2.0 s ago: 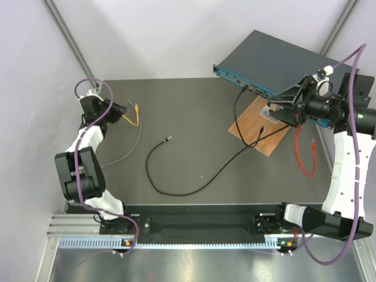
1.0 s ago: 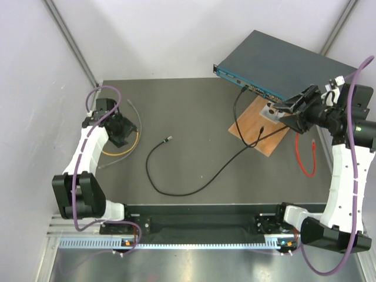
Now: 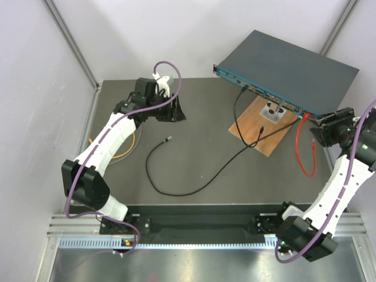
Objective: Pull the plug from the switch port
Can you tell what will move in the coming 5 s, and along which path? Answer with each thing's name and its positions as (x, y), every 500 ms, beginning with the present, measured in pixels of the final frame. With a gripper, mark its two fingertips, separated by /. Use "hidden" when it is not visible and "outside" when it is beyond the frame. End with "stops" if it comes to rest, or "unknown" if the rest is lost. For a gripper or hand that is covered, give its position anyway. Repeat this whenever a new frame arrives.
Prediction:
robot's left gripper: (176, 117)/(185, 118) (174, 122)/(183, 123) (174, 124)/(183, 125) (173, 124)/(183, 125) (173, 124)/(182, 124) (173, 125)/(182, 126) stops
robot's right gripper: (310, 118)/(312, 128) (311, 113)/(311, 120) (312, 112)/(311, 117) (312, 112)/(311, 116) (310, 112)/(309, 115) stops

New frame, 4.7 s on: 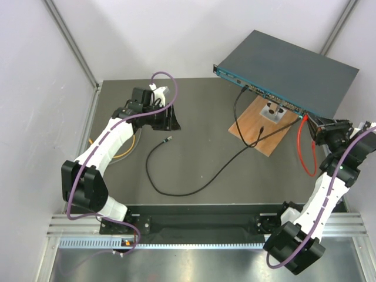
robot's right gripper: (310, 114)/(309, 116) (308, 112)/(307, 115) (309, 112)/(309, 112) (311, 115)/(311, 116) (311, 117)/(311, 117) (313, 120)/(313, 120) (312, 119)/(312, 128) (317, 113)/(316, 120) (313, 110)/(312, 114) (312, 111)/(312, 115) (313, 114)/(312, 118)

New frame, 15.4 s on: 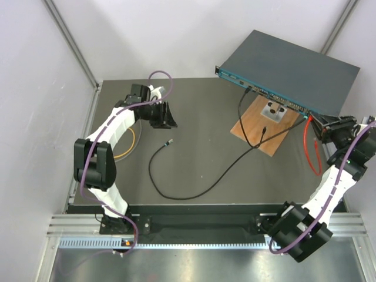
red network cable: (312, 150) (313, 150) (314, 149) (321, 147) (324, 148) (320, 148) (320, 149) (321, 149) (318, 158) (325, 152) (323, 136)
robot's left gripper: (171, 127)/(177, 126) (168, 127)/(173, 125) (167, 127)/(172, 126) (166, 127)/(172, 126) (166, 129)/(171, 127) (165, 130)/(170, 128) (164, 129)/(169, 128) (164, 129)/(169, 128) (163, 129)/(168, 127) (163, 129)/(168, 127) (182, 106)/(190, 103)
robot's right gripper: (312, 113)/(311, 116) (313, 115)/(312, 117) (313, 110)/(311, 114) (316, 111)/(315, 111) (315, 113)/(315, 113) (313, 114)/(313, 114) (316, 114)/(315, 114) (315, 118)/(315, 118) (306, 128)/(306, 128) (331, 119)/(331, 120) (282, 86)/(282, 86)

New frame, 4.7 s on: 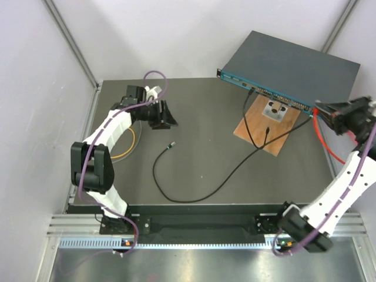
red network cable: (334, 142) (314, 130) (295, 119) (251, 119) (191, 124) (141, 120) (124, 122) (124, 128) (124, 137) (123, 140) (123, 140)
long black network cable: (216, 167) (216, 167) (216, 167) (211, 161) (205, 151) (214, 138) (221, 138) (222, 142) stops
robot's left gripper: (171, 127)/(178, 124) (208, 96)/(216, 94) (268, 111)/(282, 110) (279, 118)/(279, 118) (161, 110)/(161, 110) (129, 116)/(129, 116) (121, 124)/(121, 124) (119, 141)/(122, 137) (112, 153)/(120, 142) (147, 129)/(155, 125) (171, 131)/(179, 130)
robot's right gripper: (315, 106)/(315, 106) (286, 72)/(286, 73) (277, 70)/(277, 70) (275, 67)/(273, 80) (270, 77)/(274, 97) (263, 86)/(268, 104) (258, 90)/(265, 108) (259, 99)/(264, 116) (263, 99)/(270, 115) (288, 112)/(296, 124) (304, 123)/(306, 135)

